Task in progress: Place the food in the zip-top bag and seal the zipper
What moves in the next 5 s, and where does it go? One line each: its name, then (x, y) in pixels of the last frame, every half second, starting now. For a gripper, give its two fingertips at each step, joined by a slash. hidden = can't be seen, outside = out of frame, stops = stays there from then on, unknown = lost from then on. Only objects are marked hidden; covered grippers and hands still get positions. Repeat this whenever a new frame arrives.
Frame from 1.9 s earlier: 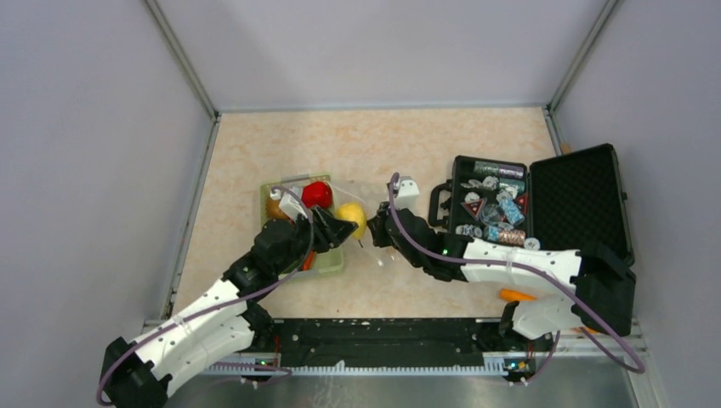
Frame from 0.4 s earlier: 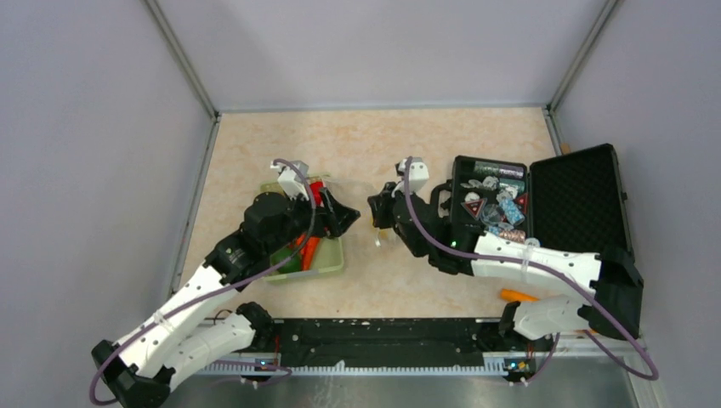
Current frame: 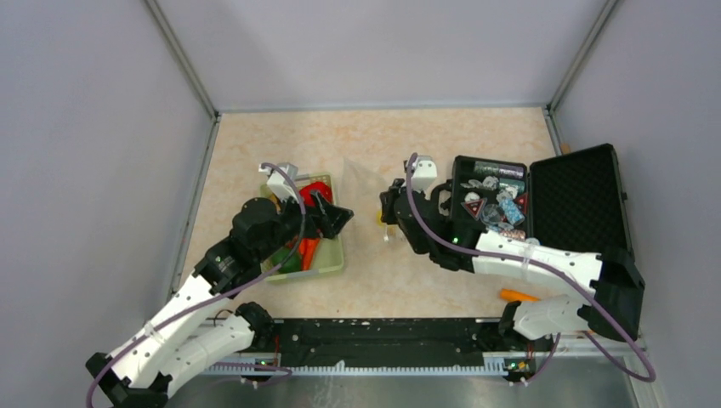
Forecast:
round green lime: (290, 261) (288, 261) (288, 261) (288, 261) (288, 261) (288, 261) (287, 262) (286, 264) (289, 263) (293, 255) (298, 245)
robot's left gripper: (326, 210)/(351, 211) (288, 214)/(319, 207) (282, 225)/(314, 216) (268, 243)/(296, 226) (267, 259)/(293, 238) (268, 268)/(292, 245) (271, 268)/(292, 249) (270, 267)/(290, 248) (274, 264)/(290, 249) (277, 256)/(293, 242) (280, 251)/(295, 238)

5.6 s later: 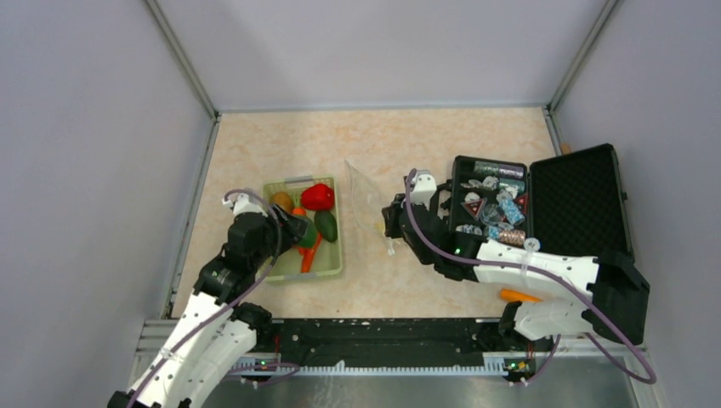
clear zip-top bag: (372, 210) (366, 210) (359, 211) (354, 212) (353, 215) (354, 219) (357, 220) (359, 220) (361, 221) (367, 219) (384, 210)
yellow lemon: (389, 228) hidden hidden hidden (386, 224) hidden hidden hidden hidden hidden (413, 239)
round green lime: (304, 232) (313, 226) (321, 219) (329, 214) (332, 220) (330, 223) (339, 224) (348, 222) (357, 220) (372, 212) (390, 212)
robot's left gripper: (292, 232)/(307, 222) (309, 219)/(322, 214) (310, 210)/(322, 207) (322, 211)/(333, 208) (324, 217)/(335, 211) (323, 221)/(336, 214) (331, 221)/(344, 217) (333, 222)/(349, 219) (329, 218)/(349, 216) (309, 213)/(333, 209) (287, 229)/(315, 217)
robot's right gripper: (383, 209)/(383, 209) (368, 201)/(368, 201) (364, 209)/(365, 209) (358, 210)/(358, 210) (357, 210)/(357, 210) (354, 208)/(355, 208) (354, 209)/(355, 209) (353, 211)/(353, 211) (355, 210)/(356, 210) (373, 207)/(374, 207) (398, 197)/(398, 197)

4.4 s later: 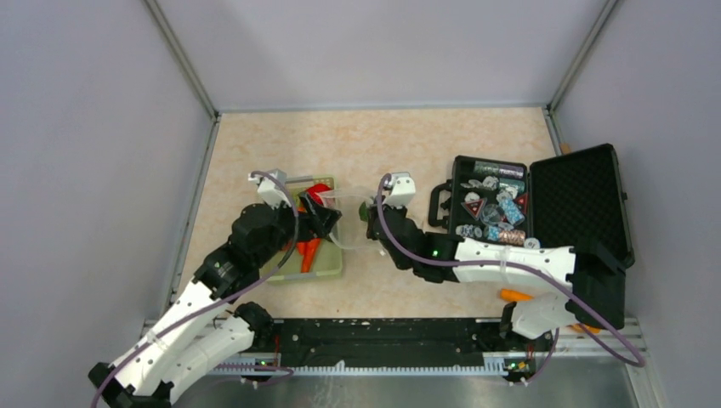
clear zip-top bag: (364, 221) (384, 210) (382, 211) (382, 211) (382, 211) (382, 211) (383, 212) (379, 213) (374, 214) (368, 216) (365, 219)
round green lime: (370, 212) (390, 211) (393, 217) (393, 218) (393, 218) (393, 218) (394, 219) hidden hidden hidden hidden
orange carrot: (310, 251) (310, 251) (310, 251) (310, 251) (310, 251) (311, 249) (314, 242) (322, 227) (336, 223) (348, 222) (349, 224)
robot's left gripper: (316, 215)/(339, 212) (285, 225)/(313, 213) (291, 233)/(318, 224) (299, 253)/(321, 248) (304, 262)/(317, 260) (308, 255)/(315, 254) (309, 248)/(316, 246) (316, 237)/(323, 236) (335, 235)/(341, 236) (346, 233)/(352, 233) (348, 236)/(354, 235)
robot's right gripper: (368, 208)/(368, 208) (397, 197)/(398, 197) (390, 202)/(391, 202) (388, 203)/(388, 203) (388, 203)/(388, 203) (388, 203)/(388, 203) (389, 204)/(390, 204) (387, 206)/(387, 206) (381, 209)/(381, 209) (373, 208)/(374, 208) (366, 212)/(367, 212)

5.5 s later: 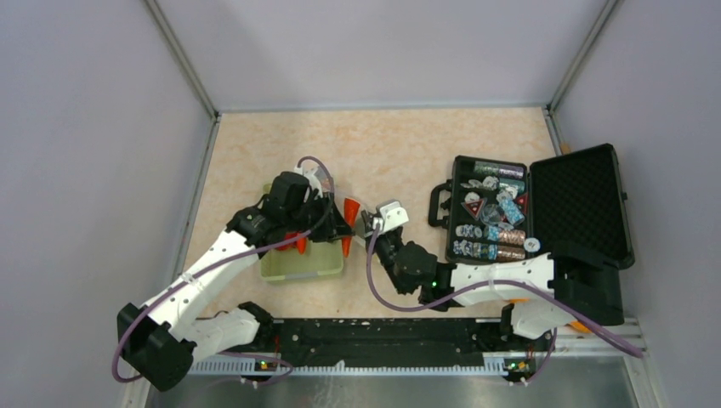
clear zip-top bag: (363, 222) (360, 220) (357, 218) (354, 218) (351, 221) (353, 222) (356, 222) (362, 220) (376, 212) (372, 218) (364, 219)
yellow lemon: hidden hidden hidden hidden hidden (377, 258) (375, 258) (379, 255) (407, 248) hidden hidden
round green lime: hidden hidden hidden hidden hidden hidden (362, 231) (364, 226) (383, 214) (382, 220) (379, 223)
orange carrot: (349, 225) (349, 220) (348, 214) (344, 216) (344, 229) (344, 224) (354, 218) (364, 214) (388, 199) (384, 204) (378, 209)
robot's left gripper: (348, 234)/(354, 232) (350, 226)/(355, 224) (350, 222)/(355, 219) (346, 219)/(350, 215) (339, 224)/(352, 211) (335, 221)/(342, 215) (336, 220)/(338, 219) (339, 206)/(339, 206) (350, 200)/(350, 200) (310, 215)/(337, 203) (276, 232)/(303, 213)
robot's right gripper: (362, 211)/(362, 211) (359, 214)/(360, 214) (357, 216)/(357, 216) (353, 217)/(353, 217) (349, 219)/(349, 219) (352, 214)/(353, 213) (355, 214)/(355, 214) (370, 207)/(370, 207) (397, 192)/(398, 192) (382, 204)/(383, 204) (375, 208)/(375, 208)

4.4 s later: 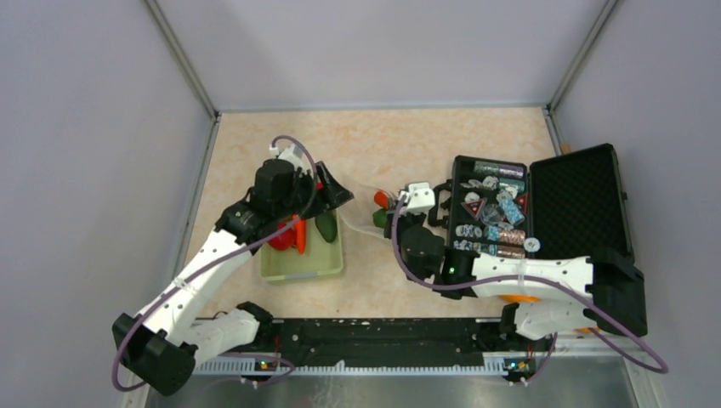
clear zip-top bag: (374, 218) (365, 219) (363, 219) (358, 221) (354, 223) (354, 223) (354, 223) (357, 218) (371, 192) (354, 213) (353, 218)
yellow lemon: hidden hidden hidden hidden hidden hidden hidden (388, 244) (401, 224) hidden hidden
round green lime: (383, 219) (380, 223) (379, 224) (370, 227) (364, 229) (364, 229) (364, 229) (365, 225) (383, 195) hidden hidden
orange carrot: (385, 203) (379, 208) (377, 210) (369, 212) (363, 214) (363, 214) (363, 214) (366, 211) (378, 181) (365, 212) (362, 218)
red apple: (283, 238) (283, 238) (283, 238) (282, 238) (280, 239) (278, 239) (283, 235) (286, 225) (300, 219) (305, 209) (315, 205)
robot's left gripper: (329, 203)/(351, 194) (276, 228)/(302, 208) (270, 245)/(296, 225) (270, 245)/(291, 226) (268, 251)/(286, 229) (272, 249)/(285, 232) (276, 246)/(291, 231) (280, 234)/(296, 221) (291, 228)/(306, 216) (298, 219)/(312, 209) (307, 214)/(320, 205)
robot's right gripper: (389, 198)/(390, 198) (376, 207)/(376, 207) (373, 210)/(373, 210) (364, 211)/(364, 211) (362, 212)/(362, 212) (362, 212)/(362, 212) (362, 212)/(363, 212) (368, 204)/(369, 204) (390, 174)/(391, 174) (359, 208)/(360, 207) (355, 208)/(355, 208)

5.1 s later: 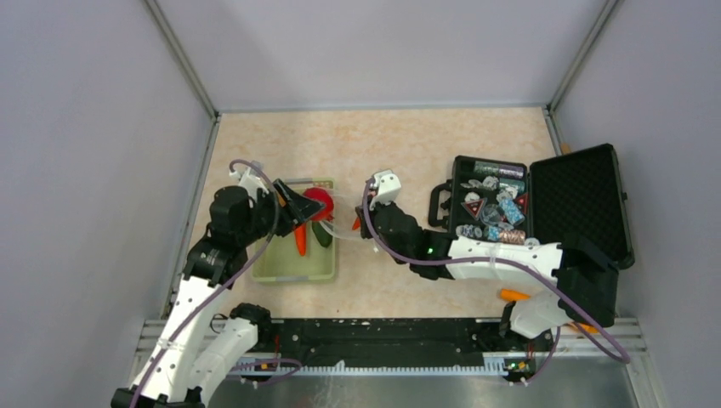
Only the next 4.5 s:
clear zip-top bag: (354, 218) (360, 218) (364, 219) (367, 221) (367, 221) (367, 221) (376, 218) (395, 213) (393, 214) (386, 219)
yellow lemon: hidden hidden hidden (398, 246) (399, 246) (400, 245) (400, 244) (415, 246) (414, 248) (409, 251)
round green lime: hidden (370, 220) (369, 220) (368, 221) (368, 221) (369, 222) (380, 221) (402, 222) (400, 223) (394, 226)
orange carrot: (362, 218) (356, 215) (357, 215) (359, 215) (359, 215) (359, 217) (369, 212) (394, 210) (393, 213) (387, 218)
red apple: (318, 204) (332, 209) (340, 212) (344, 212) (345, 212) (365, 206) (379, 205) (406, 205) (404, 207) (397, 211)
robot's left gripper: (311, 213)/(323, 204) (332, 219)/(344, 211) (331, 222)/(346, 215) (335, 220)/(350, 215) (334, 220)/(351, 214) (321, 218)/(345, 208) (273, 201)/(297, 183) (261, 235)/(289, 214) (261, 239)/(291, 223) (293, 244)/(306, 240)
robot's right gripper: (356, 207)/(357, 207) (358, 204)/(358, 204) (362, 201)/(362, 201) (365, 201)/(366, 201) (368, 201)/(369, 201) (371, 200)/(372, 200) (391, 196)/(391, 196) (415, 189)/(416, 189) (408, 195)/(409, 195) (407, 193)/(407, 193)

